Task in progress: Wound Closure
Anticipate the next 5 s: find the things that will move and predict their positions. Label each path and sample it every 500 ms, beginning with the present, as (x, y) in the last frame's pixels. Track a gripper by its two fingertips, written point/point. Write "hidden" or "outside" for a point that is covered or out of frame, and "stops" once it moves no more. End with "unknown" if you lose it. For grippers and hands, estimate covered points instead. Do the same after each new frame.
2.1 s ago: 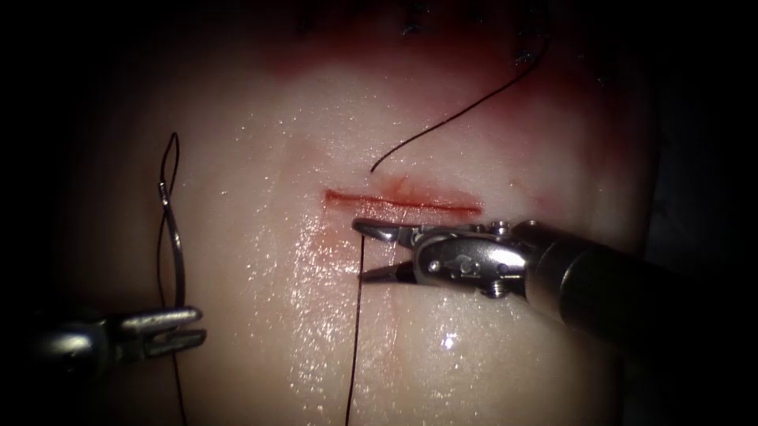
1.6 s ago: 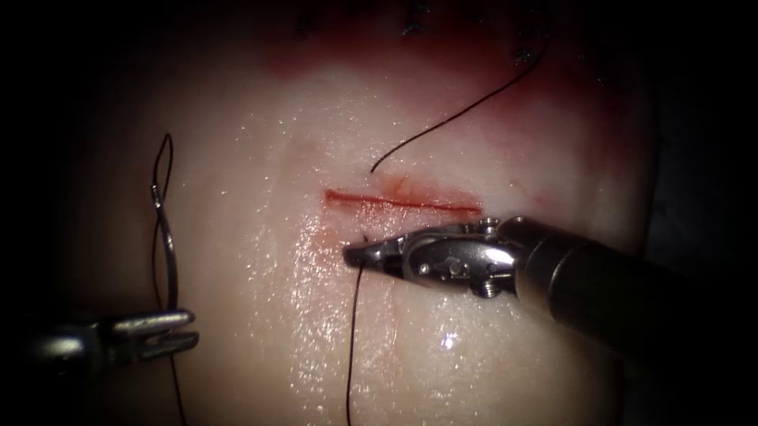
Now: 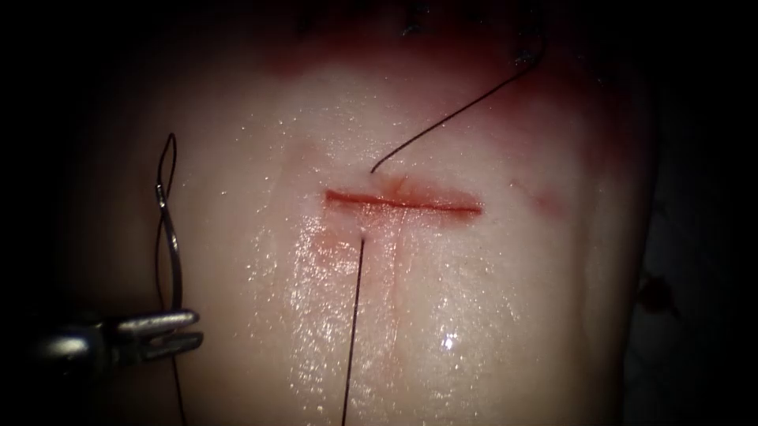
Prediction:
black suture thread: (329, 243) (314, 246) (314, 246) (311, 246) (316, 248) (326, 251) (319, 256) (311, 263) stops
right gripper: outside (335, 354)/(347, 408) (355, 254)/(364, 310) (347, 235)/(353, 271) (355, 289)/(358, 297) (372, 375)/(375, 380) (377, 424)/(379, 424) outside (384, 286)/(395, 345) (383, 241)/(394, 301) (368, 226)/(376, 282)

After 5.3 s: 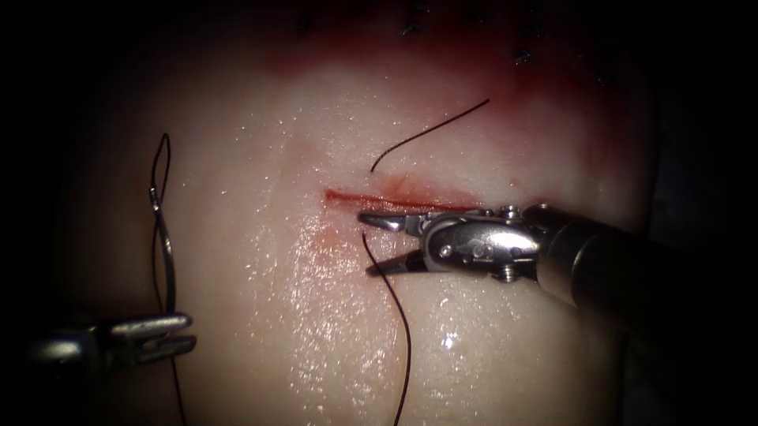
curved suture needle: (168, 257) (168, 257) (168, 257) (168, 257) (168, 257) (169, 237) (186, 180) (191, 125) (195, 80) (205, 104) (206, 127)
black suture thread: (308, 263) (305, 263) (287, 260) (275, 263) (280, 265) (283, 260) (288, 250) (288, 244) (289, 240) (279, 242) (269, 251)
left gripper: (191, 319)/(195, 342) (191, 319)/(195, 341) (192, 318)/(195, 341) (192, 320)/(196, 343) (192, 320)/(197, 343) (194, 297)/(199, 321) (212, 233)/(217, 257) (225, 166)/(230, 186) (236, 111)/(241, 128) (251, 120)/(258, 138) (241, 119)/(258, 157)
right gripper: (359, 217)/(366, 271) (357, 243)/(362, 268) (353, 281)/(357, 288) (345, 298)/(351, 319) (375, 261)/(382, 311) (424, 205)/(422, 265) (450, 181)/(430, 243) (449, 192)/(429, 257) (448, 204)/(428, 272) (445, 209)/(426, 276) (448, 210)/(428, 278)

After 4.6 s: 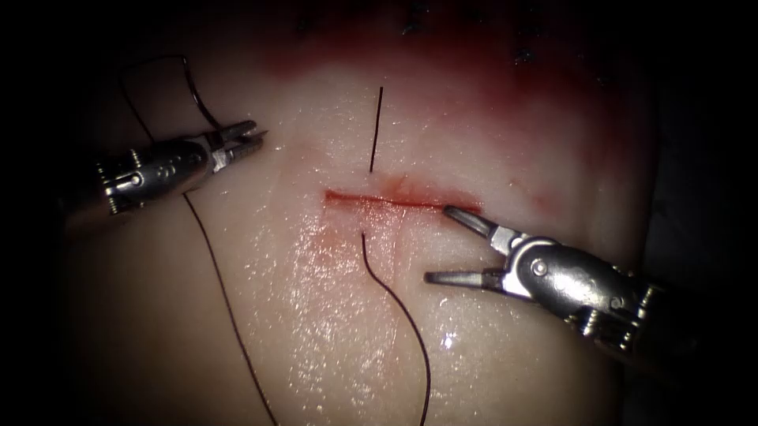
curved suture needle: (207, 110) (206, 131) (204, 138) stops
black suture thread: (276, 243) (268, 253) (264, 255) (263, 256) (263, 256) (263, 256) (263, 255) (263, 255) (262, 254) (256, 252) (253, 252)
left gripper: (255, 123)/(262, 141) (238, 118)/(257, 161) (239, 159)/(259, 211) (288, 239)/(292, 292) (373, 319)/(362, 358) (422, 375)/(402, 401) (431, 372)/(416, 390) (433, 356)/(424, 366) (431, 338)/(428, 343) (414, 315)/(411, 320) (405, 312)/(402, 318)
right gripper: (444, 209)/(425, 277) (449, 211)/(429, 278) (454, 211)/(435, 277) (462, 208)/(444, 274) (474, 203)/(457, 269) (482, 203)/(465, 268) (478, 216)/(464, 281) (472, 231)/(462, 296) (456, 241)/(449, 305) (403, 224)/(399, 284) (373, 231)/(372, 288)

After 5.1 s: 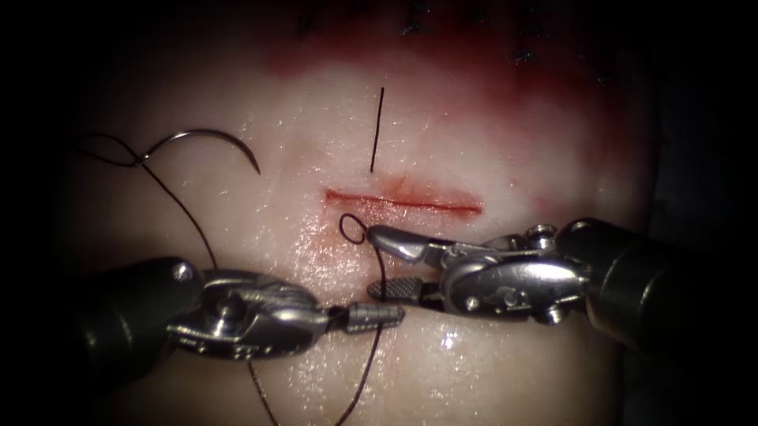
black suture thread: (252, 252) (252, 255) (256, 257) (260, 260) (264, 259) (267, 257) (266, 255) (262, 257) (248, 260) (234, 260) (236, 248)
left gripper: (404, 312)/(400, 318) (404, 311)/(398, 323) (403, 316)/(390, 349) (386, 337)/(371, 366) (391, 364)/(370, 388) (397, 391)/(370, 409) (387, 397)/(378, 404) (360, 387)/(357, 393) (264, 390)/(261, 397) (209, 366)/(207, 374) (219, 300)/(217, 308)
right gripper: (368, 233)/(368, 290) (359, 268)/(362, 278) (383, 246)/(385, 256) (414, 230)/(417, 240) (419, 228)/(421, 237) (423, 225)/(425, 235) (422, 230)/(424, 239) (422, 250)/(424, 259) (423, 231)/(415, 287) (409, 203)/(406, 231) (363, 206)/(364, 215)

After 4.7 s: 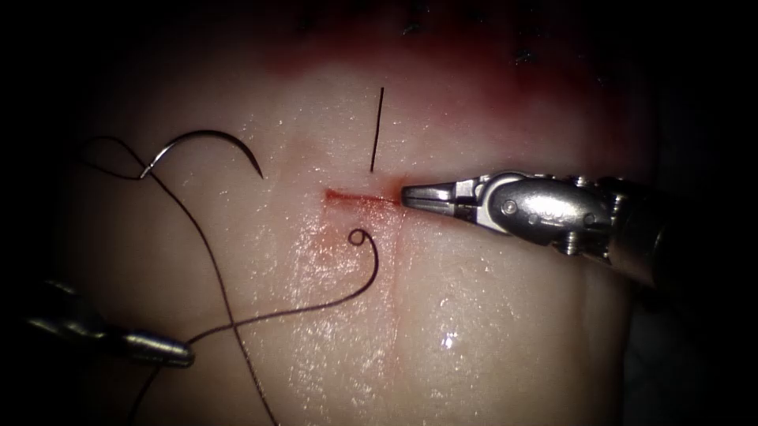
black suture thread: (229, 259) (240, 241) (249, 227) (246, 232) (247, 239) (247, 238) (248, 237) (251, 238) (254, 239) (258, 242) (261, 244)
left gripper: (193, 353)/(191, 361) (236, 265)/(234, 272) (274, 189)/(272, 196) (298, 192)/(297, 199) (322, 208)/(321, 215) (323, 191)/(321, 198) (324, 174)/(322, 181) (329, 164)/(327, 171) (339, 165)/(337, 172) (356, 187)/(354, 194) (373, 209)/(371, 216)
right gripper: (403, 192)/(403, 200) (336, 216)/(338, 225) (283, 233)/(285, 243) (284, 205)/(284, 215) (285, 174)/(284, 189) (288, 181)/(285, 216) (290, 188)/(286, 243) (288, 202)/(289, 266) (291, 212)/(297, 275) (324, 185)/(322, 243) (356, 158)/(347, 211)

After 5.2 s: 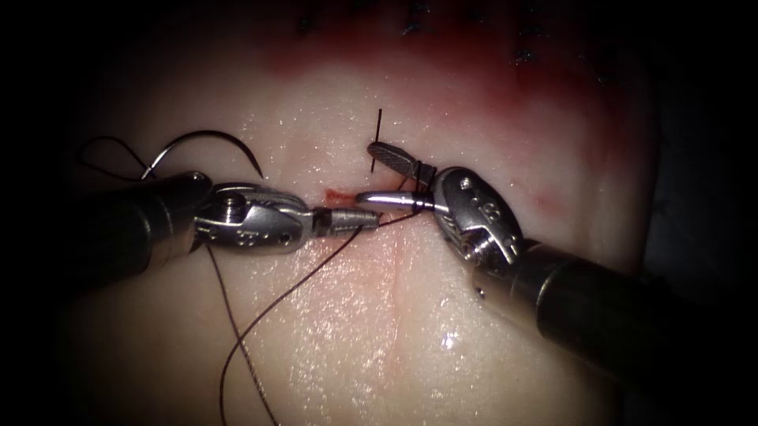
black suture thread: (263, 245) (262, 242) (261, 238) (259, 237) (255, 238) (254, 238) (260, 231) (266, 223) (272, 218) (276, 217) (282, 217)
left gripper: (380, 218)/(378, 225) (380, 206)/(378, 214) (379, 195)/(378, 202) (371, 178)/(370, 185) (357, 158)/(356, 165) (346, 142)/(345, 149) outside outside outside outside outside
right gripper: (370, 147)/(356, 198) (370, 131)/(351, 175) (371, 115)/(345, 153) (369, 127)/(346, 156) (366, 158)/(353, 174) (364, 187)/(358, 194) (365, 208)/(359, 215) (366, 229)/(359, 236) (365, 250)/(358, 258) (359, 260)/(352, 270) (356, 260)/(349, 270)

